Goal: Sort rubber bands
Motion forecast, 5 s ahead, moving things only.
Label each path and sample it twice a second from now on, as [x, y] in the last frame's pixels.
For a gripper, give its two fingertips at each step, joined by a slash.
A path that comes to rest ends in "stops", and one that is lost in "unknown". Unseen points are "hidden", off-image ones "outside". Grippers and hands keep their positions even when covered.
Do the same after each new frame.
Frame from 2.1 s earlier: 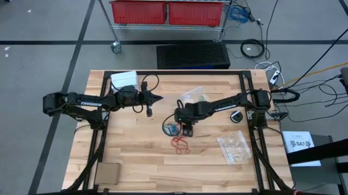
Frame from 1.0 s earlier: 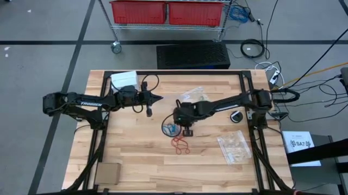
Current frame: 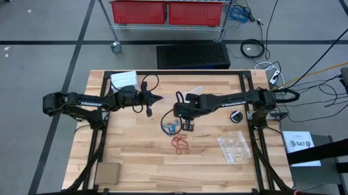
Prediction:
pink rubber band: [178, 123] [176, 128] [178, 129] [189, 124] hidden [180, 105] [179, 102] [177, 101] [175, 101] [172, 101] [172, 100]
grey-blue rubber band: [176, 125] [174, 128] [176, 129] [190, 126] [190, 130] stops
robot's right gripper: [185, 115]/[185, 115] [188, 127]/[188, 127] [202, 126]/[202, 126] [204, 120]/[204, 120] [199, 116]/[199, 116] [184, 98]/[184, 98] [181, 90]/[181, 90] [179, 93]/[179, 93] [175, 97]/[175, 97] [173, 99]/[173, 99] [172, 98]/[173, 96]

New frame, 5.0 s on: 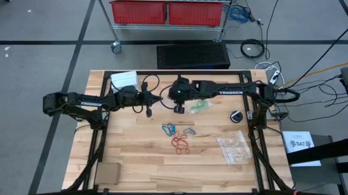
pink rubber band: [172, 100] [172, 99] [173, 99] [173, 100] [173, 102] [175, 102] [174, 100] [174, 98] [174, 96] [175, 94] [176, 91]
robot's right gripper: [172, 98]/[173, 96] [173, 96]/[174, 92] [177, 94]/[178, 91] [174, 104]/[173, 99] [174, 101]/[174, 100] [174, 98]/[174, 98] [173, 100]/[173, 100] [172, 97]/[172, 97] [172, 94]/[172, 94] [174, 83]/[174, 83] [175, 80]/[175, 80]

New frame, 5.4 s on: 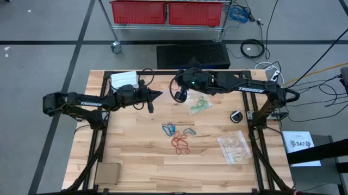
robot's right gripper: [175, 78]/[175, 78] [175, 78]/[175, 78] [175, 78]/[175, 78] [175, 78]/[175, 78] [176, 77]/[176, 77] [176, 78]/[176, 78] [177, 86]/[177, 86] [176, 95]/[176, 95] [178, 87]/[178, 87] [178, 82]/[178, 82] [179, 84]/[179, 84]

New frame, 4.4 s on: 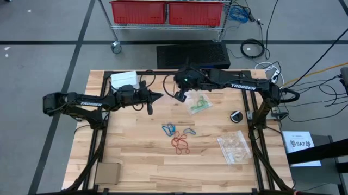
pink rubber band: [177, 90] [177, 91] [173, 96] [172, 99] [172, 102] [173, 103] [174, 102] [175, 103] hidden hidden hidden
robot's right gripper: [177, 83]/[177, 83] [180, 82]/[180, 82] [175, 93]/[175, 93] [175, 96]/[175, 96] [174, 100]/[174, 98] [174, 99]/[175, 95] [175, 97]/[176, 93] [184, 100]/[185, 96] [177, 107]/[176, 102] [178, 105]/[178, 103] [173, 99]/[173, 99]

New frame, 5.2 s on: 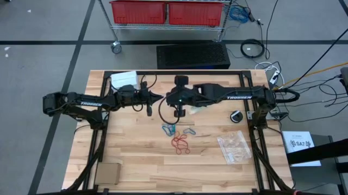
robot's right gripper: [170, 95]/[170, 95] [172, 91]/[172, 91] [172, 88]/[172, 88] [173, 87]/[173, 87] [173, 89]/[173, 89] [173, 90]/[173, 90] [167, 88]/[167, 88] [163, 85]/[163, 85] [168, 88]/[168, 88] [173, 94]/[173, 94] [178, 98]/[178, 98]

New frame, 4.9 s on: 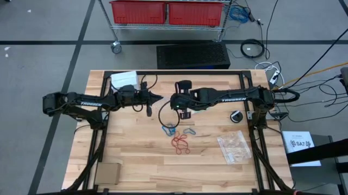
robot's right gripper: [179, 98]/[179, 98] [176, 98]/[176, 98] [173, 101]/[173, 101] [171, 102]/[172, 98] [171, 101]/[171, 94] [185, 102]/[186, 96] [190, 106]/[191, 101] [187, 104]/[188, 100] [184, 100]/[184, 100] stops

